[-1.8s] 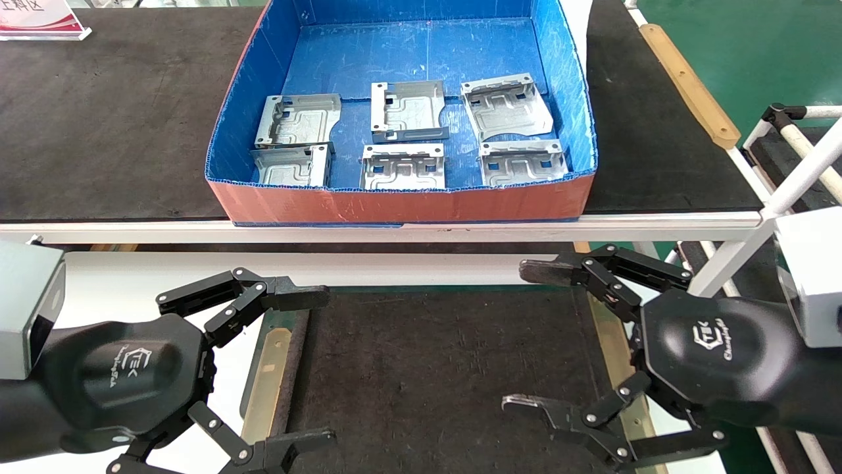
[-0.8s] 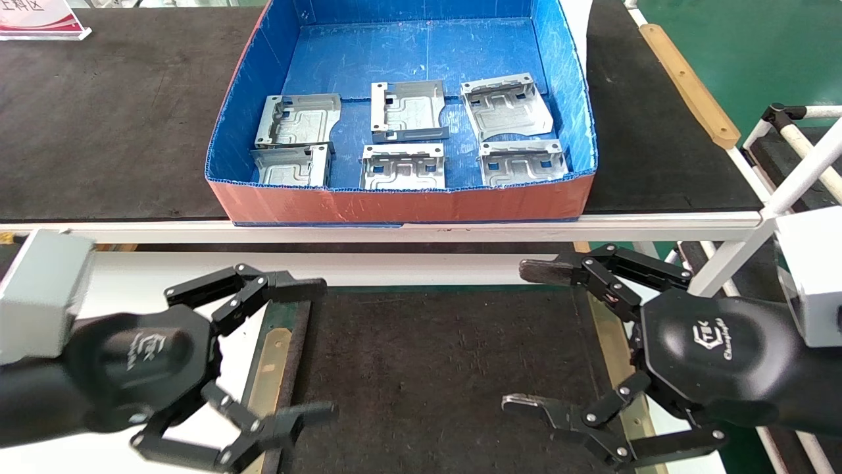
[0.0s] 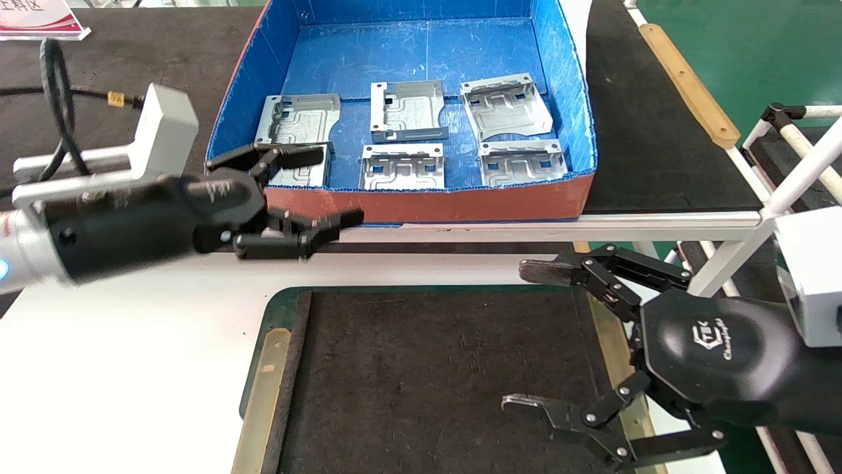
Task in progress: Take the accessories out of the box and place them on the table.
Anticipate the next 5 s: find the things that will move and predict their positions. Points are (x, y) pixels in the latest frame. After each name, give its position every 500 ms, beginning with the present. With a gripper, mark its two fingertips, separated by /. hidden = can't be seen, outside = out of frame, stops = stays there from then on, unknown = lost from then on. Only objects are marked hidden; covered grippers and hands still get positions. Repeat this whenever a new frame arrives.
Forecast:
stamped metal bracket: (408, 111) (408, 111) (408, 111) (408, 111) (408, 111) (408, 111) (408, 111) (410, 111) (406, 108) (409, 85) (420, 76)
robot's left gripper: (354, 211)/(322, 161) (360, 146)/(322, 109) (377, 107)/(335, 79) (395, 101)/(352, 77) (395, 110)/(352, 86) (394, 114)/(351, 90) (393, 112)/(355, 92) (388, 108)/(365, 95) (374, 99)/(366, 94) (370, 66)/(363, 62) (393, 54)/(387, 49)
robot's right gripper: (569, 382)/(568, 280) (569, 382)/(568, 280) (569, 382)/(568, 280) (569, 382)/(568, 280) (569, 382)/(568, 280) (569, 382)/(568, 279) (565, 376)/(564, 282) (553, 356)/(554, 295) (546, 334)/(547, 312) (546, 326)/(546, 320) (546, 333)/(547, 313)

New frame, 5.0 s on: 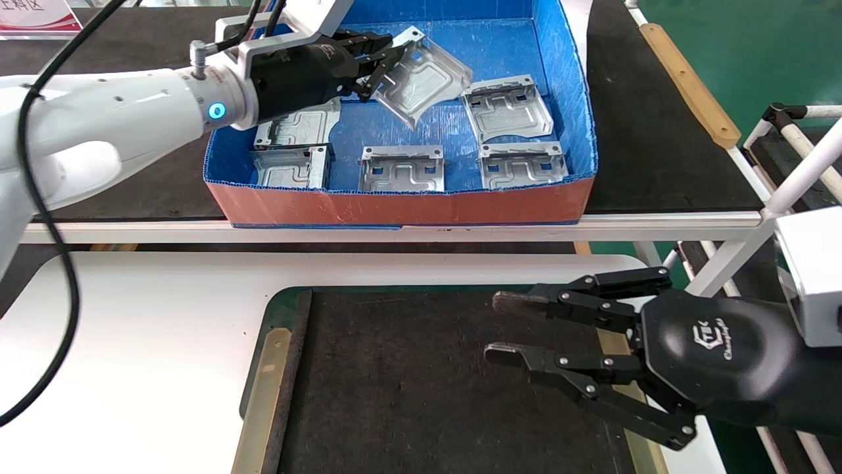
stamped metal bracket: (421, 76) (434, 105) (435, 201) (447, 293) (488, 353) (527, 369) (544, 360) (545, 351) (548, 348) (546, 352) (542, 357)
robot's left gripper: (395, 54)/(389, 48) (417, 74)/(412, 65) (428, 150)/(425, 139) (445, 253)/(443, 242) (486, 339)/(485, 329) (525, 339)/(524, 330) (534, 333)/(532, 325) (533, 324)/(532, 316) (534, 321)/(533, 313) (533, 324)/(531, 314) (533, 329)/(529, 308)
robot's right gripper: (547, 334)/(547, 312) (553, 356)/(554, 295) (565, 376)/(564, 283) (569, 382)/(568, 279) stops

